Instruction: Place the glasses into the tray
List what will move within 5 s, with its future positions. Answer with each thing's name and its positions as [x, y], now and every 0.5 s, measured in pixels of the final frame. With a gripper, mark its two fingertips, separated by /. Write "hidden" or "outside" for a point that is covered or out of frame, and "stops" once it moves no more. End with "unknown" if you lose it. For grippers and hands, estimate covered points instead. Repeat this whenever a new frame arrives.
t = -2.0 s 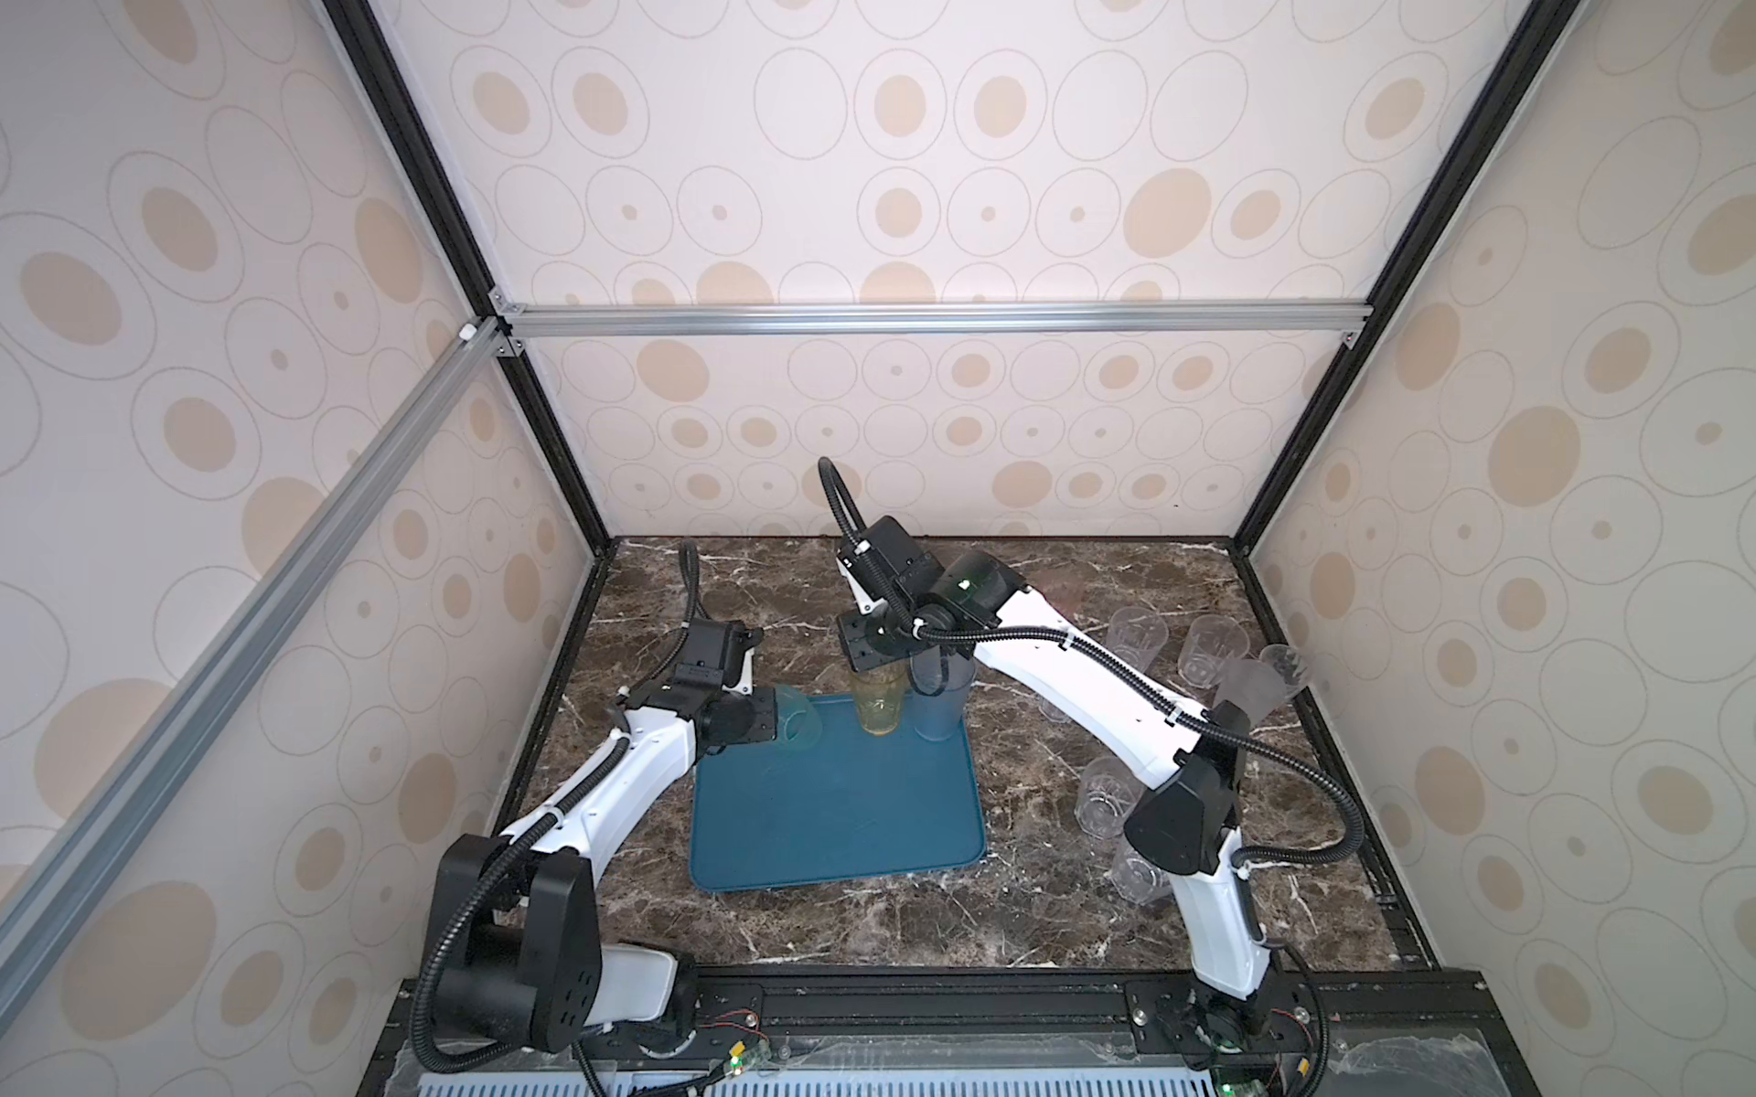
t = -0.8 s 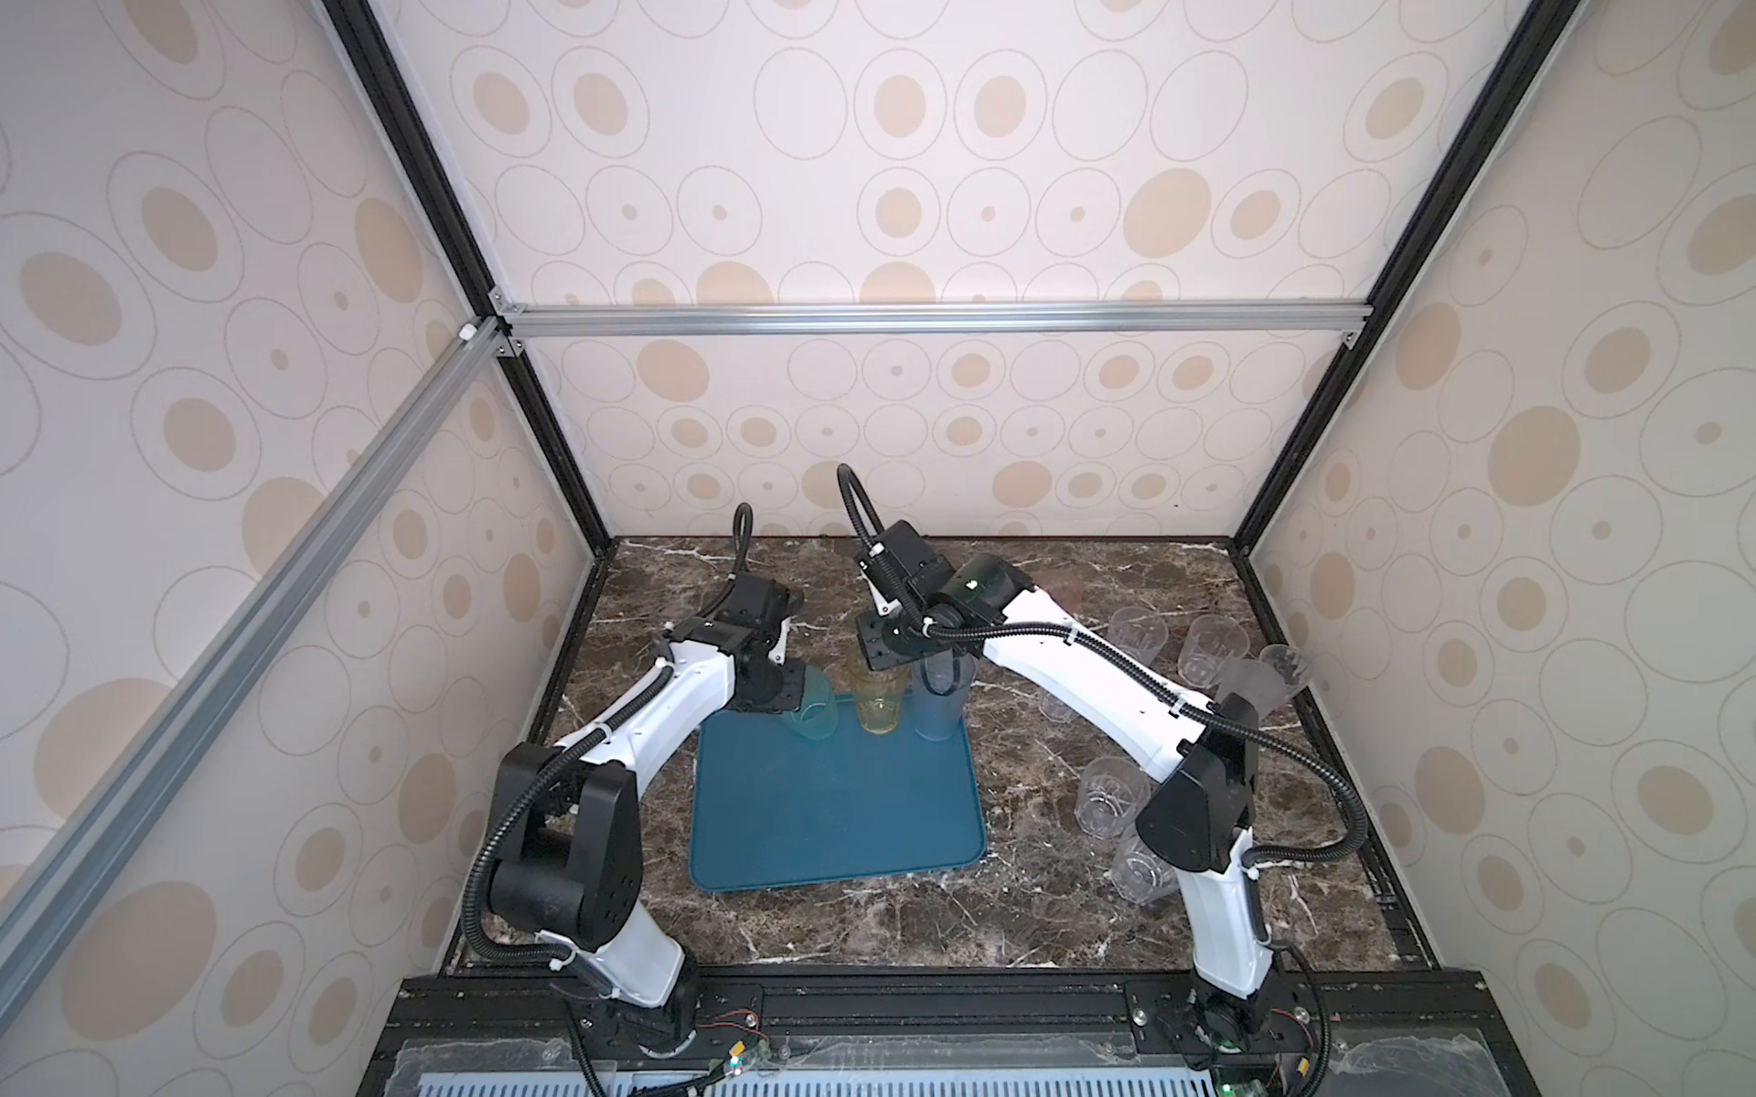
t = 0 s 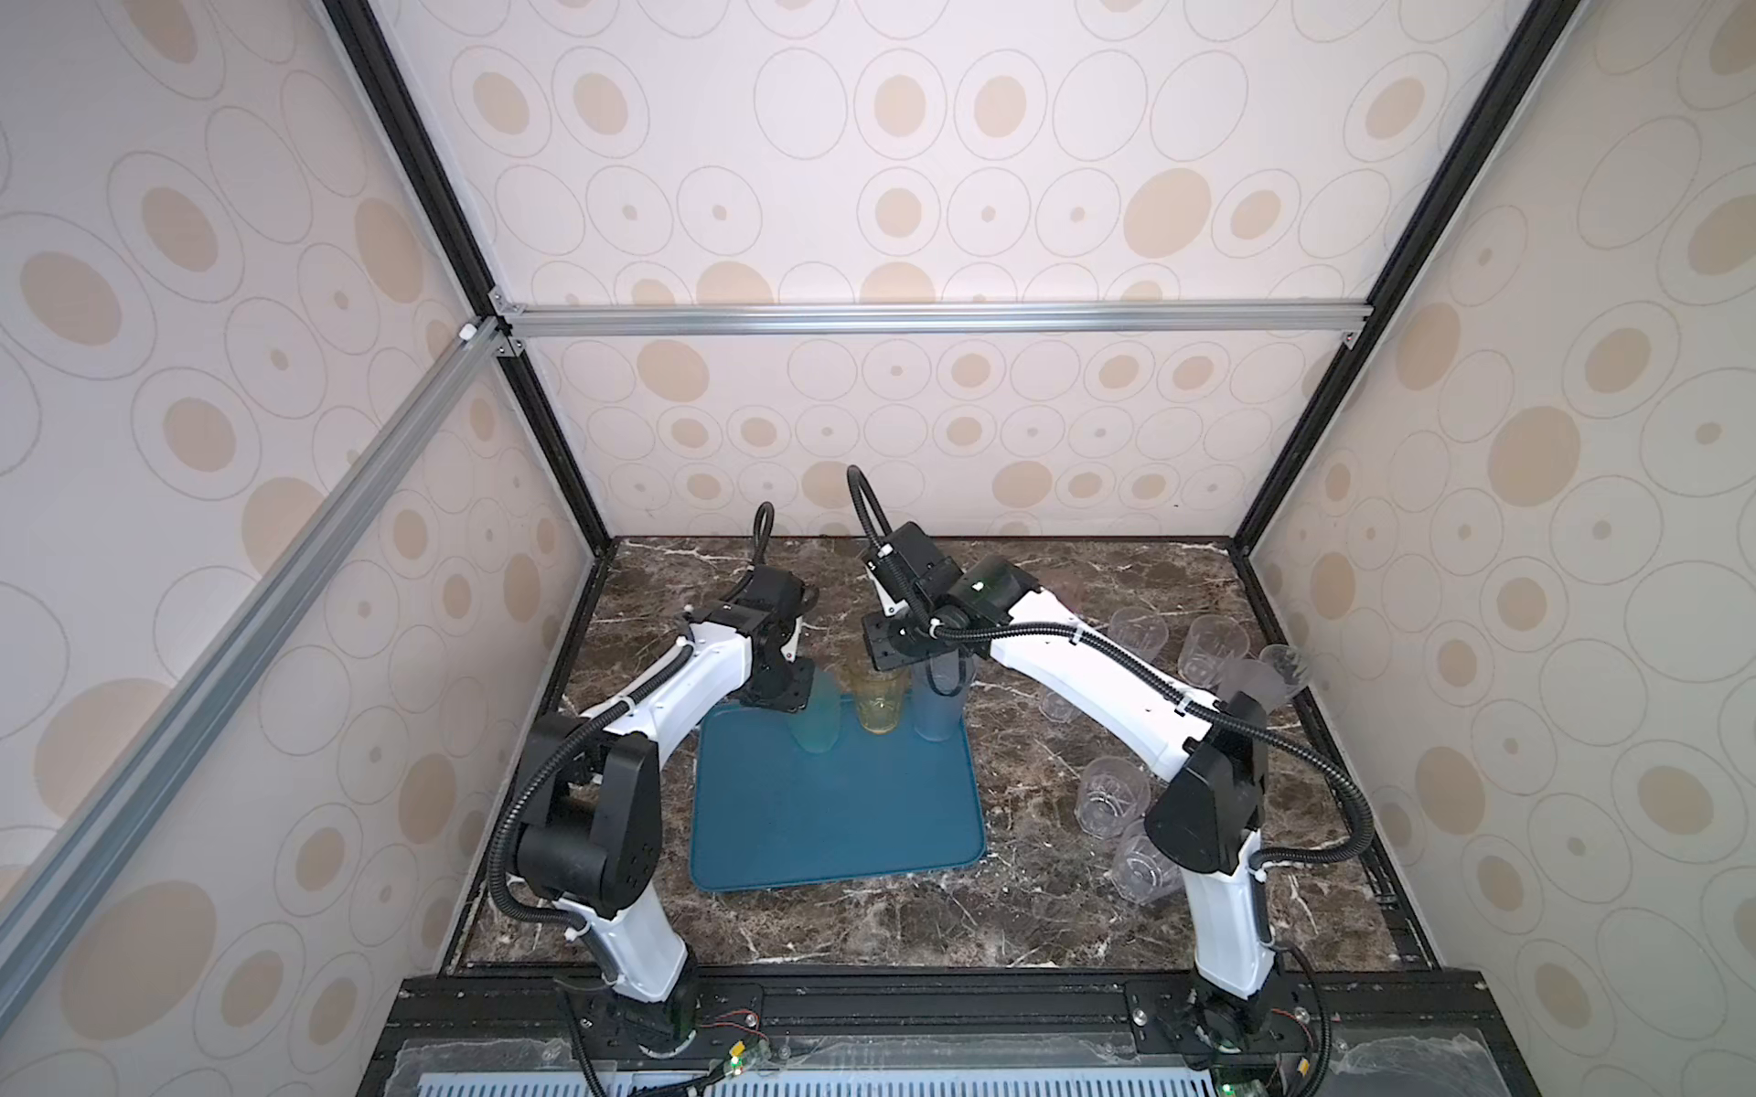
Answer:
pink translucent cup: [1054, 595] [1054, 595] [1054, 595] [1054, 595] [1054, 595] hidden [1054, 595] [1054, 595] [1054, 595] [1057, 585] [1064, 558]
left gripper: [807, 694]/[796, 702] [813, 690]/[796, 696] [814, 685]/[794, 691] [813, 681]/[793, 686] [812, 676]/[791, 681] [812, 655]/[790, 666] [835, 666]/[811, 655] stops
right gripper: [883, 672]/[870, 647] [885, 672]/[872, 647] [889, 670]/[875, 645] [892, 667]/[879, 643] [896, 664]/[883, 640] [998, 616]/[989, 587] [1082, 602]/[1071, 577] [1084, 601]/[1073, 577] [1078, 591]/[1068, 574] [1077, 579]/[1068, 568] [1086, 553]/[1078, 542]

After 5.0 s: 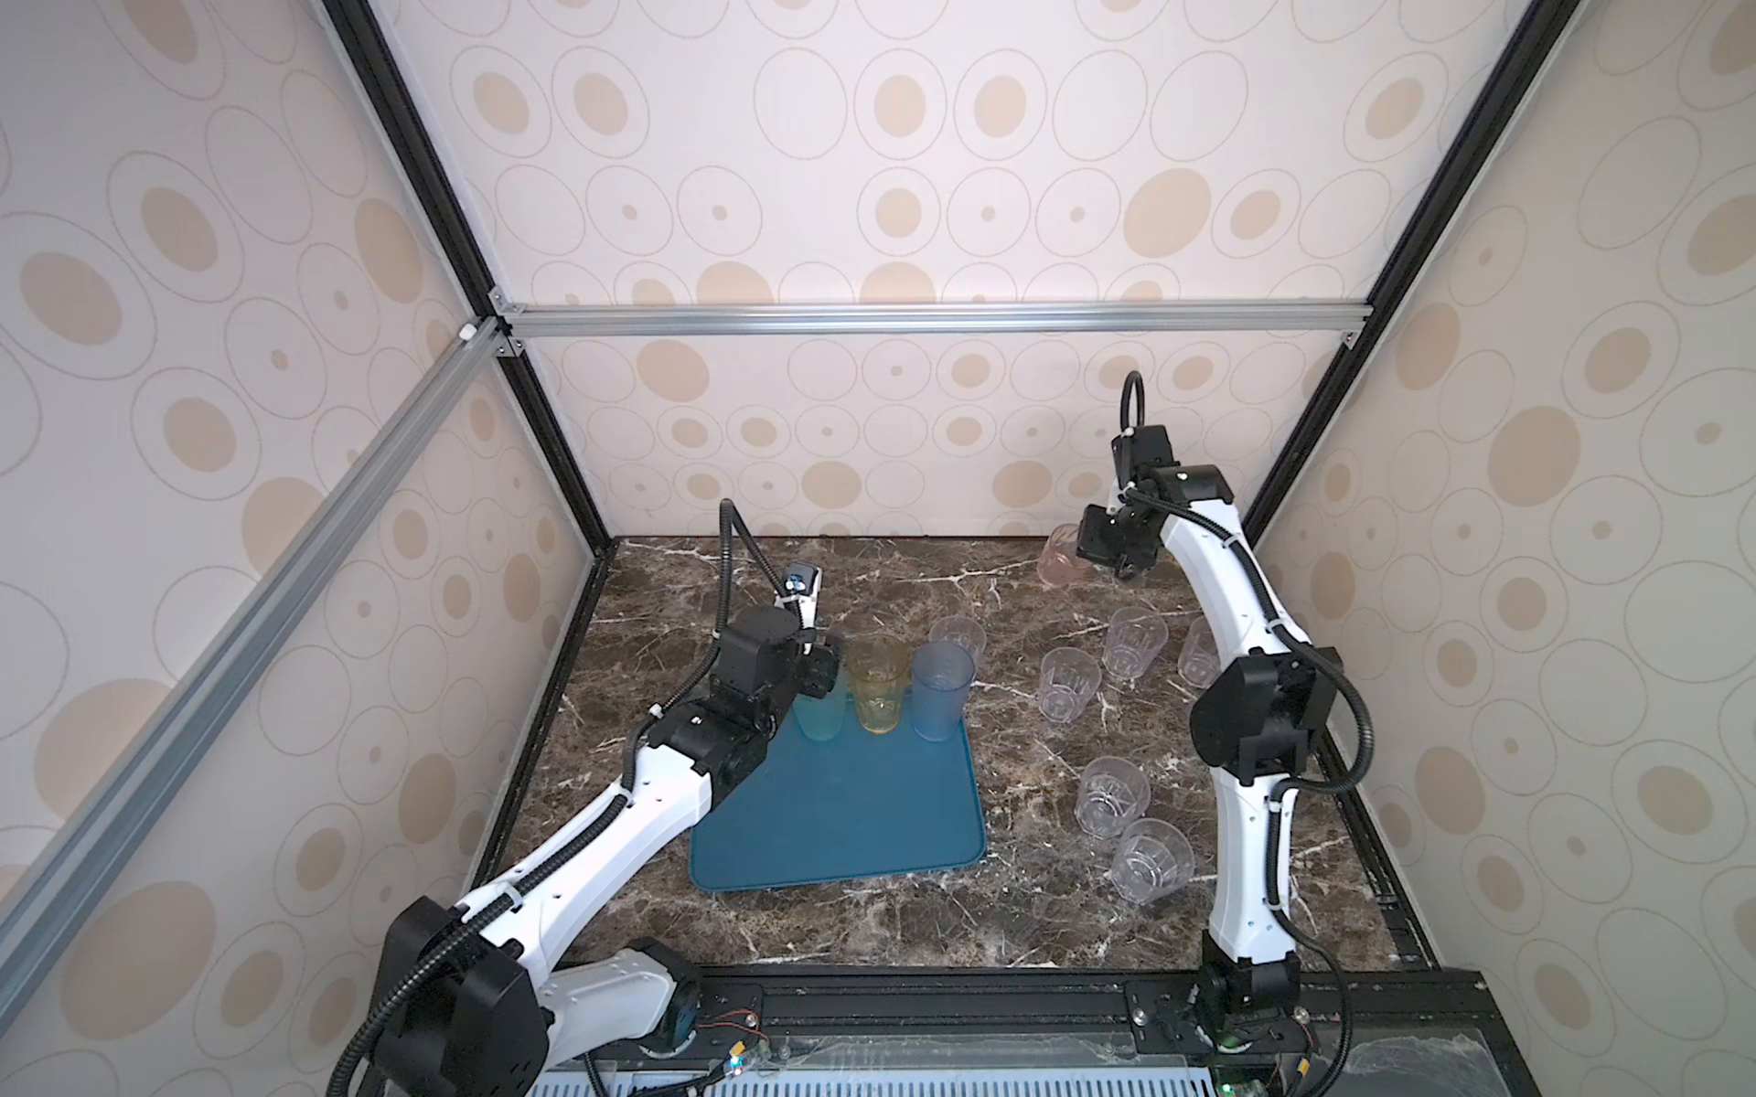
pink translucent cup: [1064, 557] [958, 552] [813, 666] [780, 770] [813, 793] [814, 793] [815, 793] [815, 794] [812, 793] [799, 776] [773, 750]
left gripper: [837, 669]/[812, 658] [775, 645]/[746, 637] [694, 675]/[668, 662] [690, 729]/[670, 703] [715, 749]/[694, 719] [750, 760]/[734, 730] [787, 780]/[776, 752] [803, 795]/[791, 784] [804, 791]/[790, 791] [795, 772]/[781, 773] [771, 747]/[757, 749]
right gripper: [1087, 551]/[1078, 540] [987, 552]/[981, 538] [842, 664]/[833, 652] [798, 762]/[787, 753] [825, 780]/[813, 767] [841, 762]/[825, 742] [869, 732]/[852, 707] [889, 715]/[875, 690] [897, 715]/[883, 689] [926, 700]/[913, 673] [956, 687]/[945, 660]

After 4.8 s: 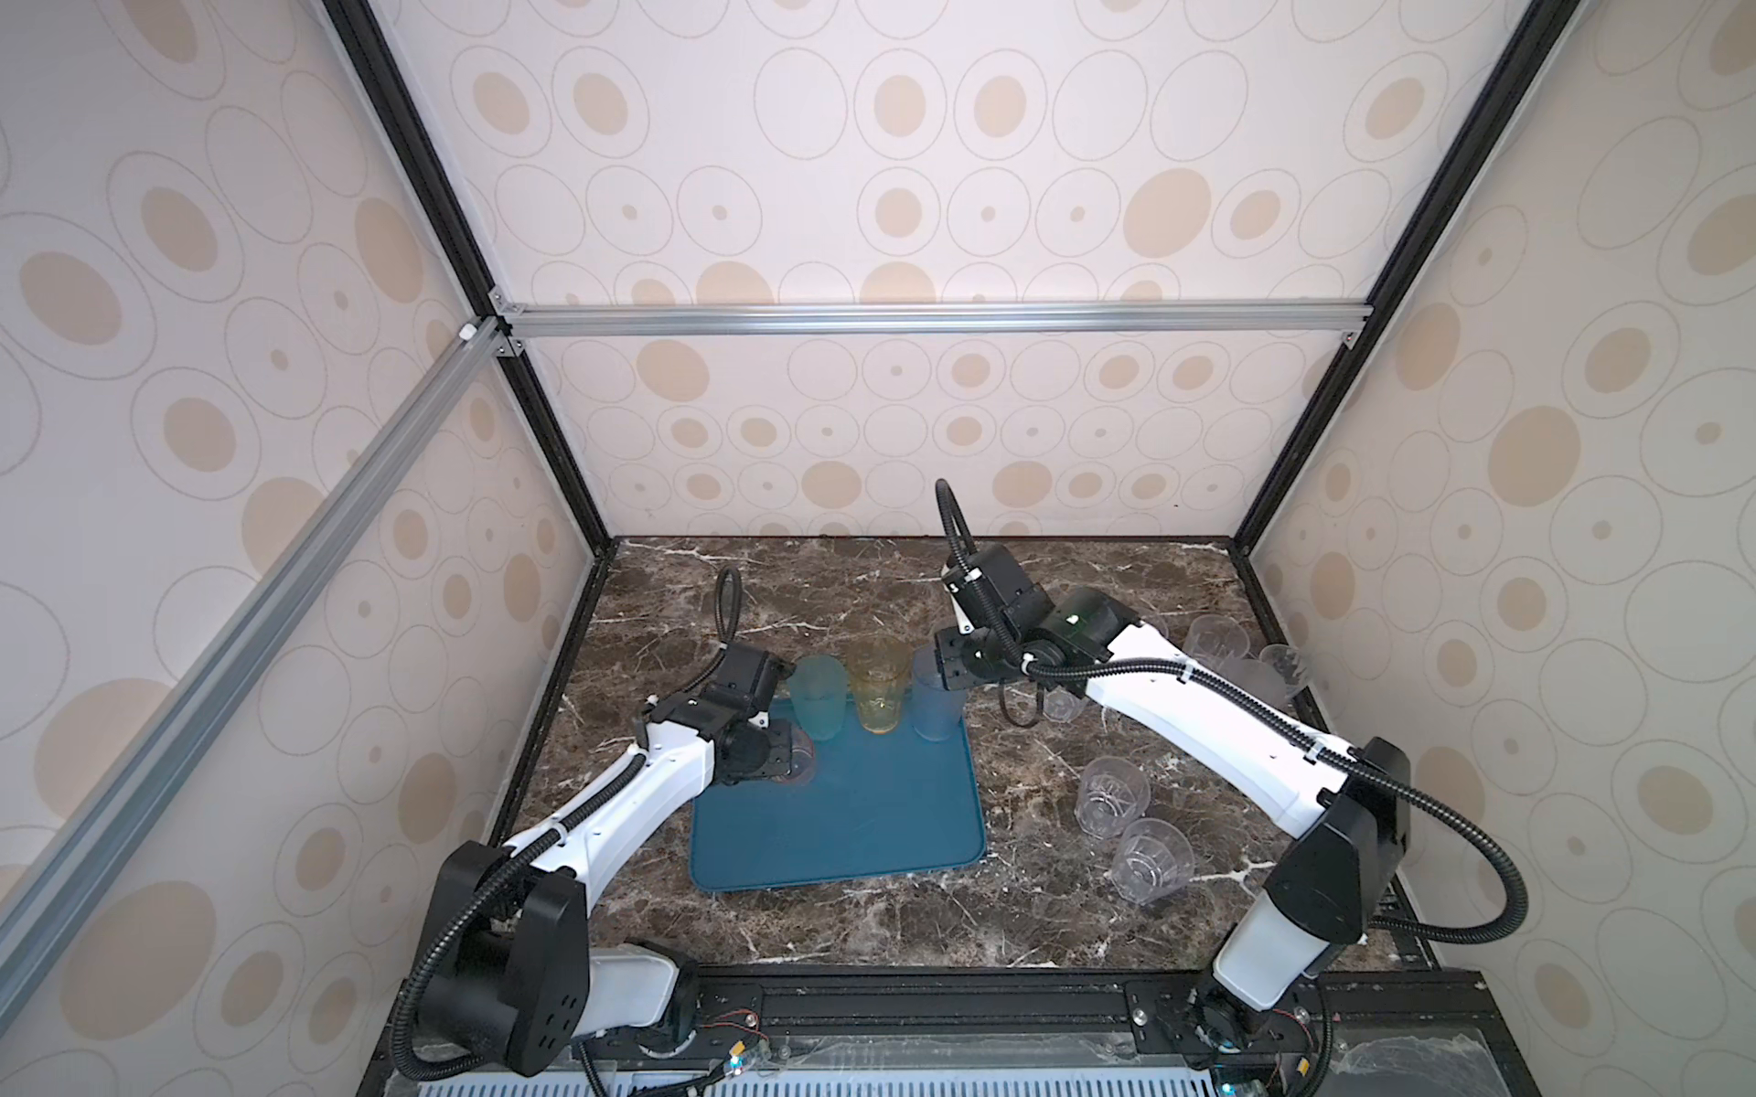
pink translucent cup: [787, 760] [755, 739] [738, 721] stops
left gripper: [785, 754]/[771, 757] [755, 738]/[741, 741] [742, 718]/[727, 721] [746, 716]/[725, 721] [756, 690]/[731, 695] [772, 666]/[745, 672] [803, 678]/[783, 683] stops
right gripper: [949, 688]/[938, 661] [963, 686]/[952, 659] [966, 692]/[955, 664] [954, 693]/[943, 666] [940, 683]/[929, 657] [927, 672]/[916, 647] [927, 672]/[916, 647] [925, 675]/[914, 650] [911, 677]/[903, 655] [900, 672]/[892, 655] [894, 670]/[888, 653]

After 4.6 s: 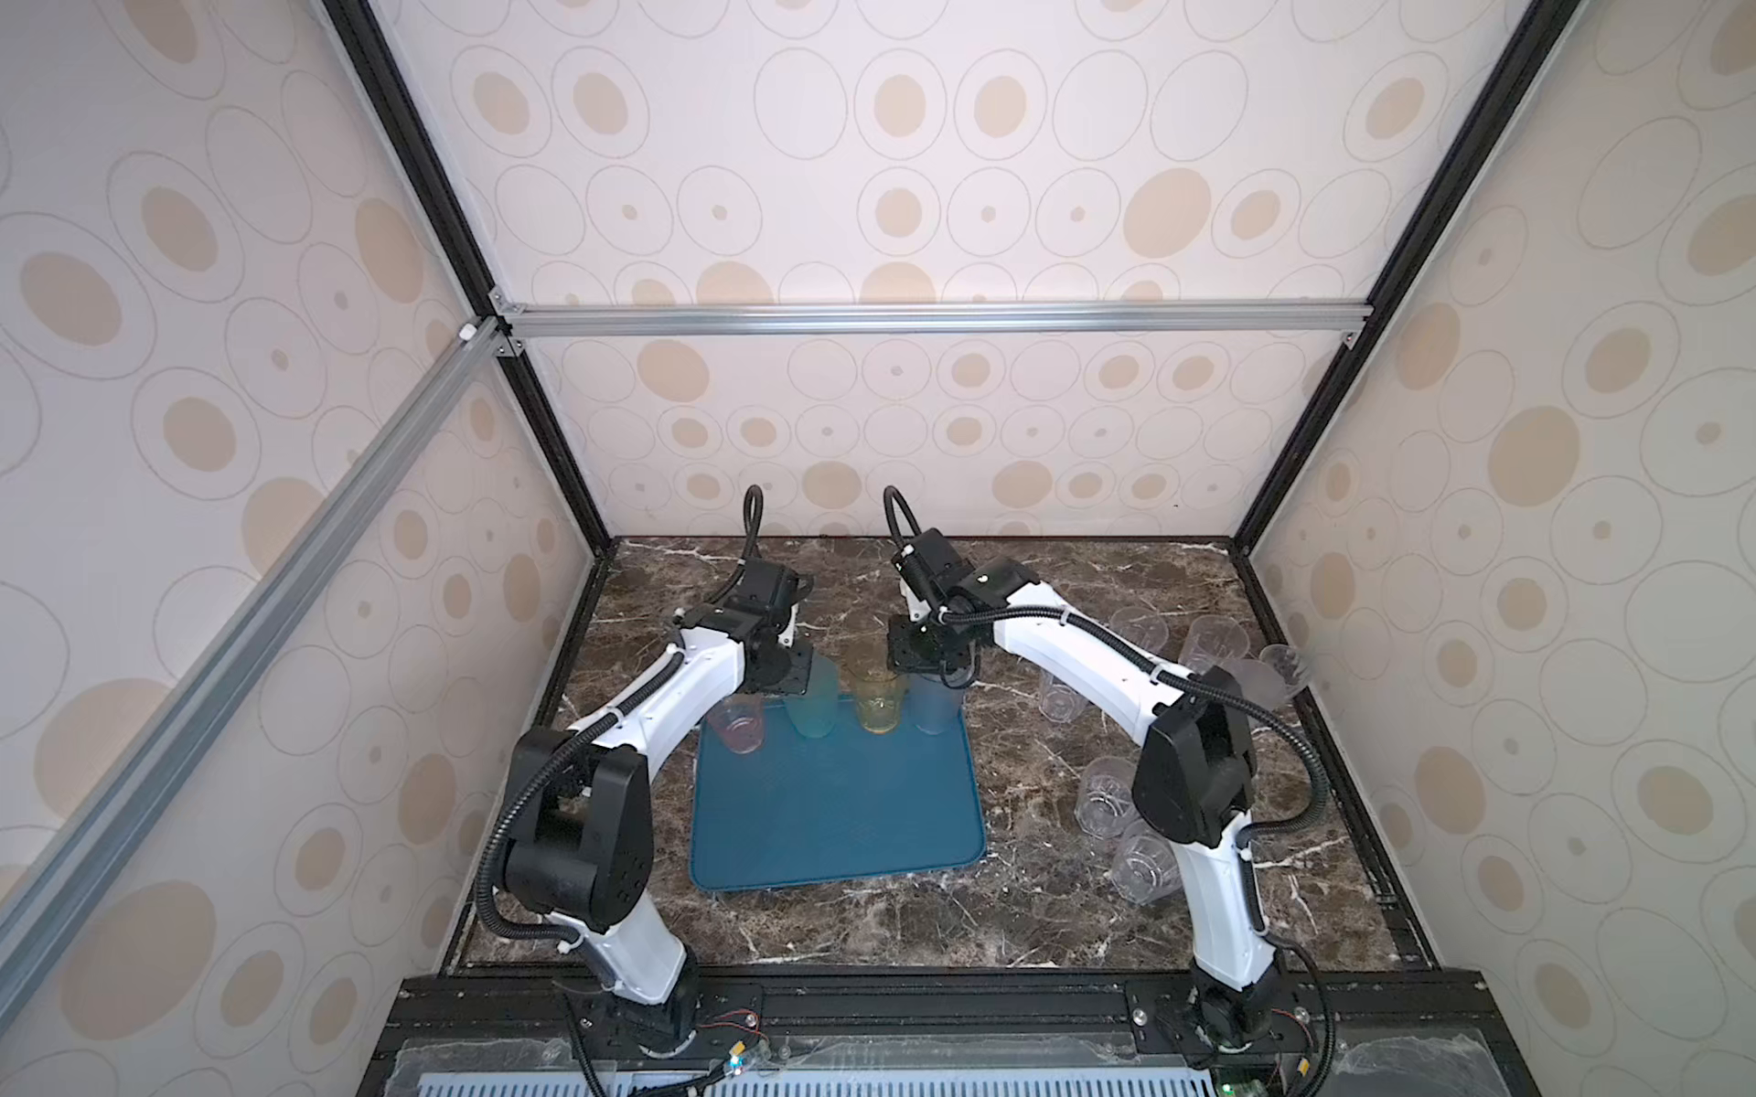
clear glass: [1064, 686] [1064, 686] [1064, 686] [1064, 686] [1064, 686] [1064, 686] [1064, 686] [1063, 689] [1058, 689] [1034, 714] [979, 762]
left gripper: [804, 677]/[790, 683] [804, 679]/[790, 684] [804, 680]/[789, 686] [792, 669]/[772, 673] [788, 670]/[763, 670] [809, 713]/[781, 702] [799, 754]/[774, 741] [800, 762]/[775, 748] [821, 738]/[796, 724] [861, 729]/[839, 710] [877, 748]/[857, 724]
right gripper: [897, 672]/[892, 655] [892, 669]/[887, 652] [894, 665]/[887, 644] [966, 658]/[958, 632] [1047, 658]/[1039, 630] [1110, 675]/[1102, 648] [1095, 677]/[1087, 655] [1088, 677]/[1080, 663] [1084, 677]/[1076, 666] [1062, 706]/[1052, 695] [1003, 751]/[992, 740]

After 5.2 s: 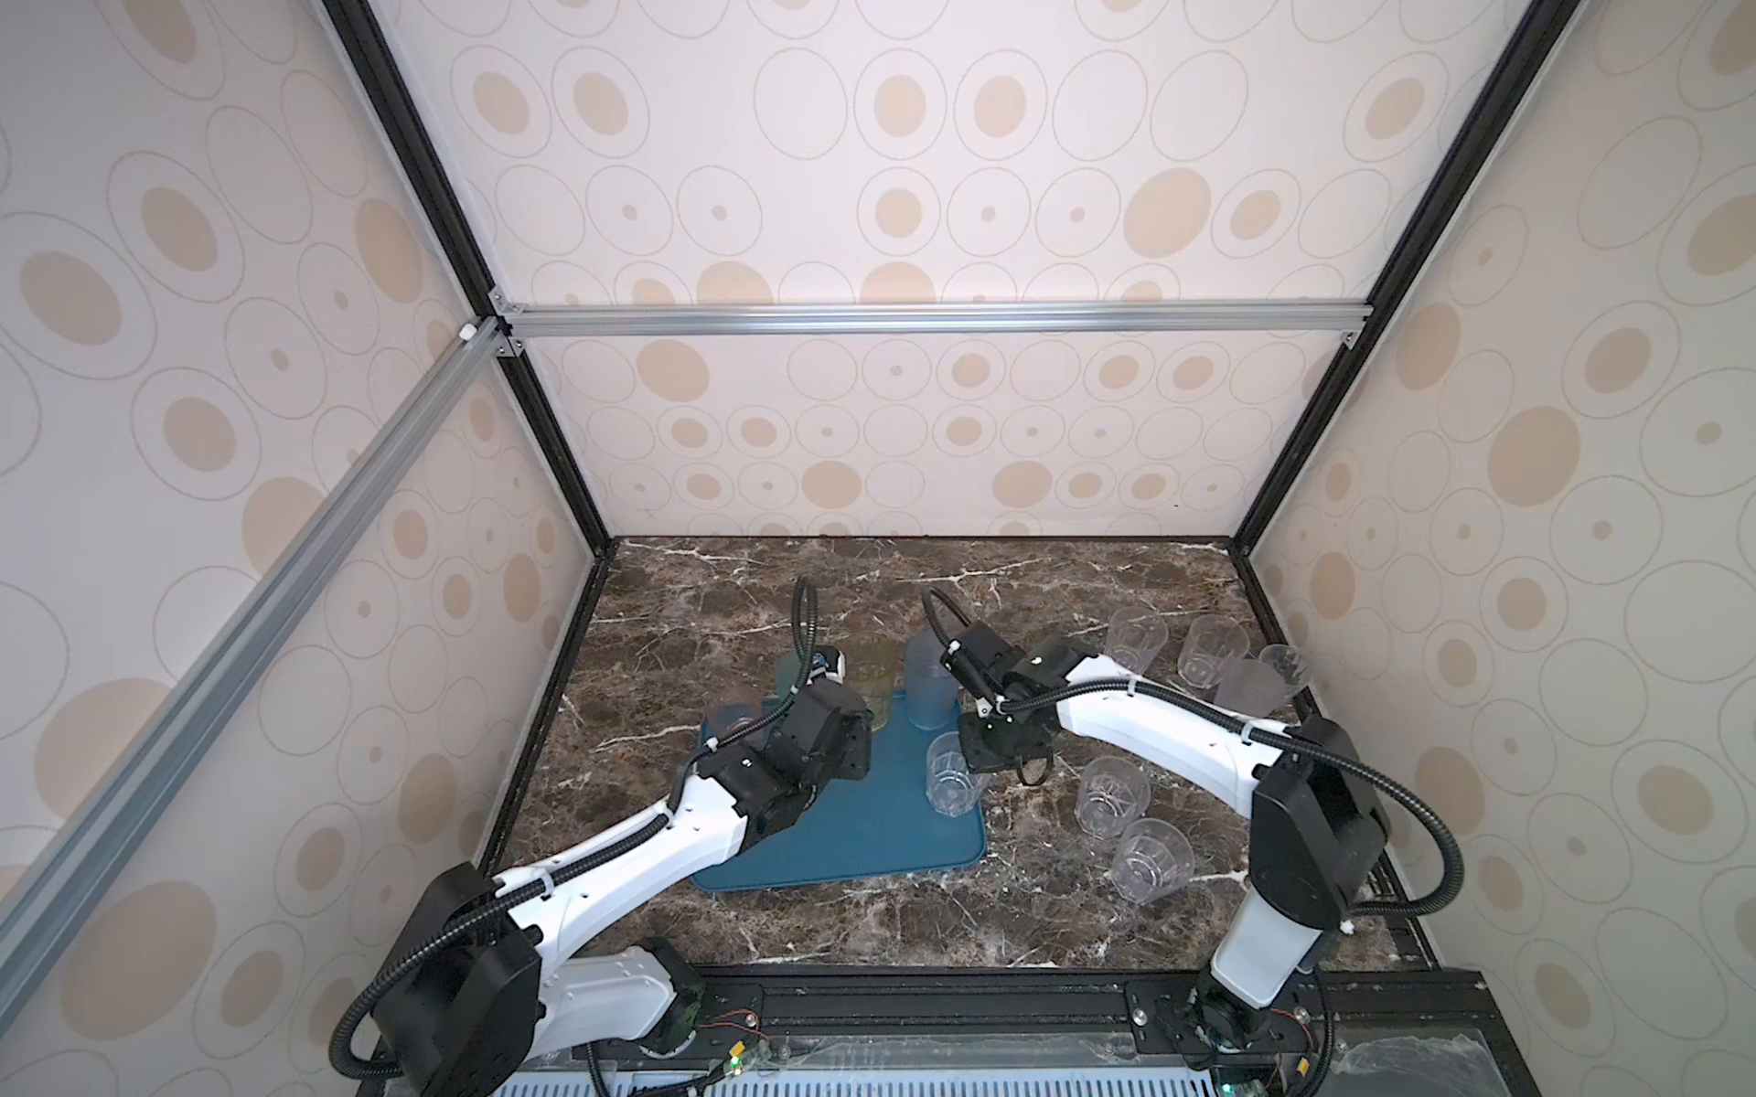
clear glass: [955, 773] [941, 758] [933, 746] [933, 739] [933, 736] [935, 735] [939, 739] stops
left gripper: [870, 754]/[851, 730] [863, 758]/[844, 733] [860, 760]/[841, 735] [861, 760]/[842, 735] [861, 760]/[842, 735] [861, 760]/[842, 735] [861, 760]/[842, 735] [861, 760]/[842, 735] [861, 760]/[842, 735] [879, 750]/[860, 725] [908, 733]/[889, 708]
right gripper: [977, 760]/[966, 749] [961, 746]/[950, 735] [951, 735]/[940, 724] [949, 728]/[938, 717] [949, 725]/[938, 714] [951, 724]/[940, 713] [956, 728]/[945, 717] [959, 733]/[948, 722] [965, 743]/[949, 726] [1021, 748]/[1005, 724] [1107, 746]/[1098, 719]

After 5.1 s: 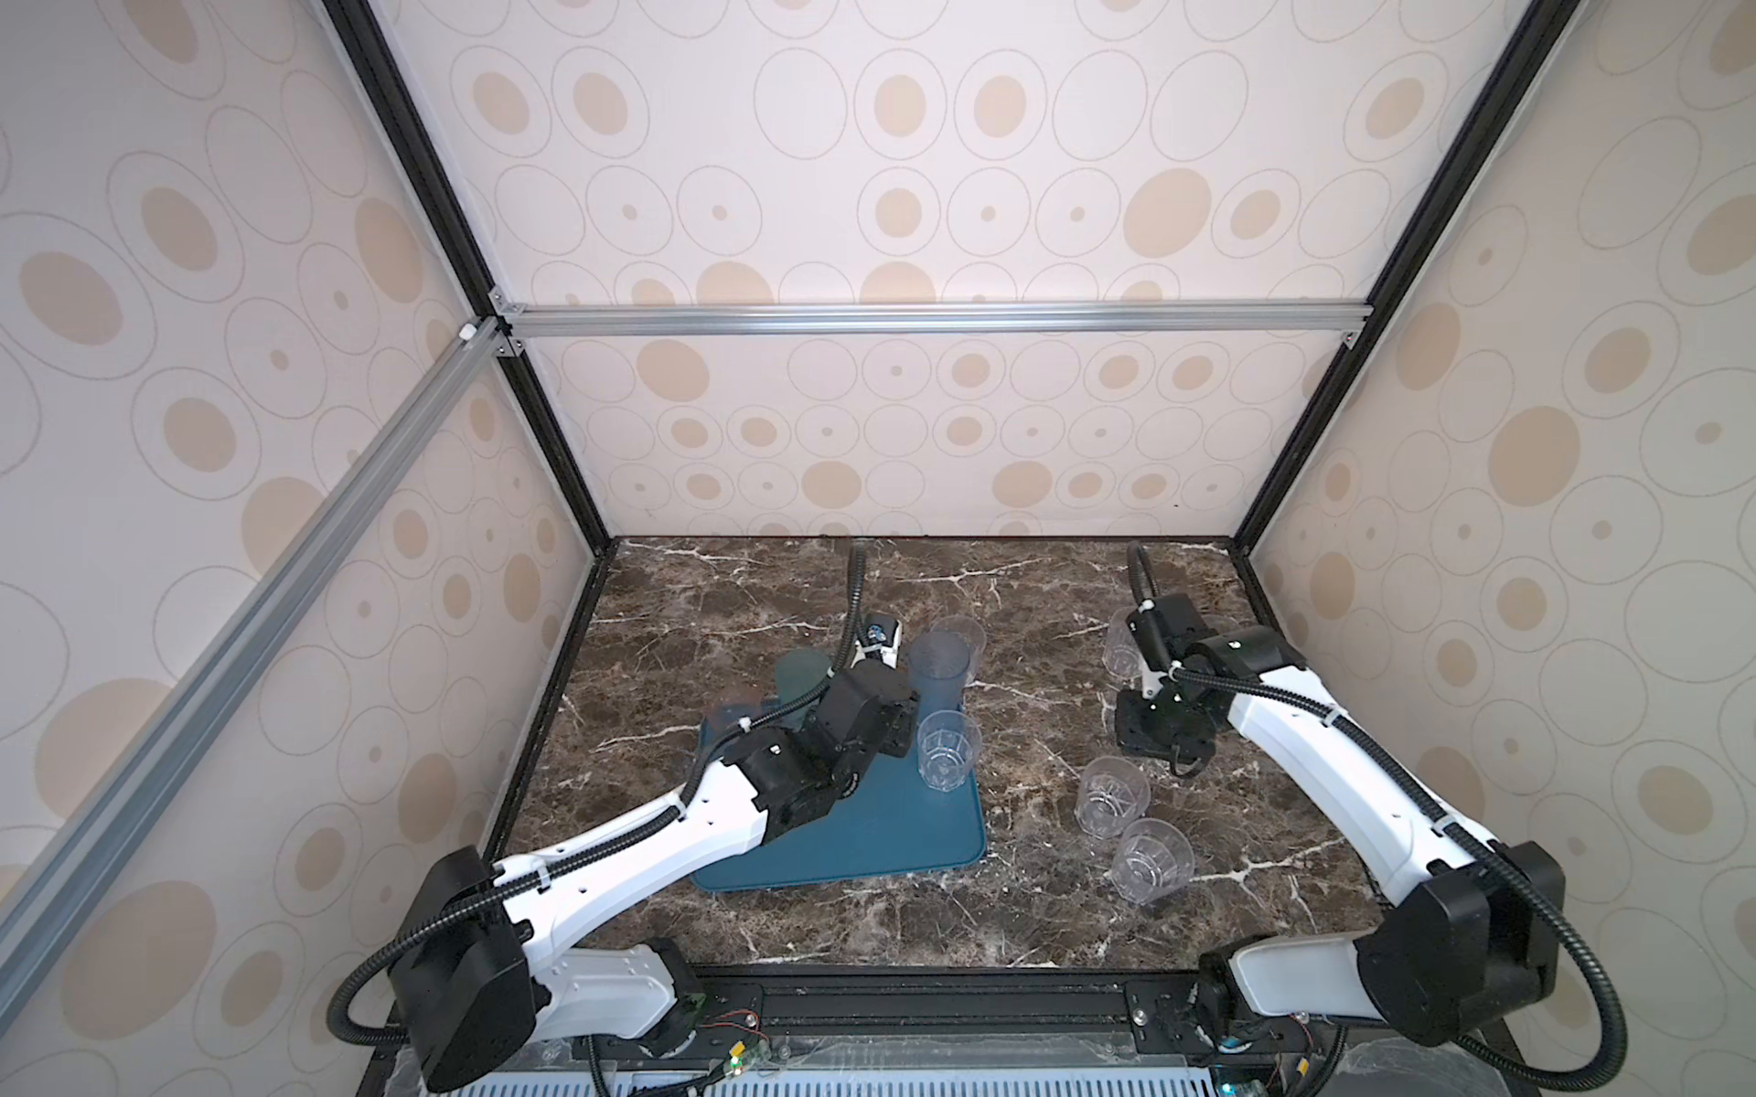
clear glass: [1108, 798] [1108, 798] [1101, 781] [1082, 751] [978, 720] [882, 744] [864, 760] stops
left gripper: [914, 730]/[895, 705] [963, 746]/[944, 719] [962, 738]/[942, 711] [949, 728]/[930, 701] [857, 700]/[831, 683] [782, 716]/[757, 700] [779, 732]/[755, 716] stops
right gripper: [1125, 746]/[1117, 719] [1141, 782]/[1133, 760] [1132, 769]/[1124, 754] [1113, 745]/[1104, 734] [1008, 714]/[1000, 703] [904, 734]/[893, 723] [881, 749]/[870, 738] stops

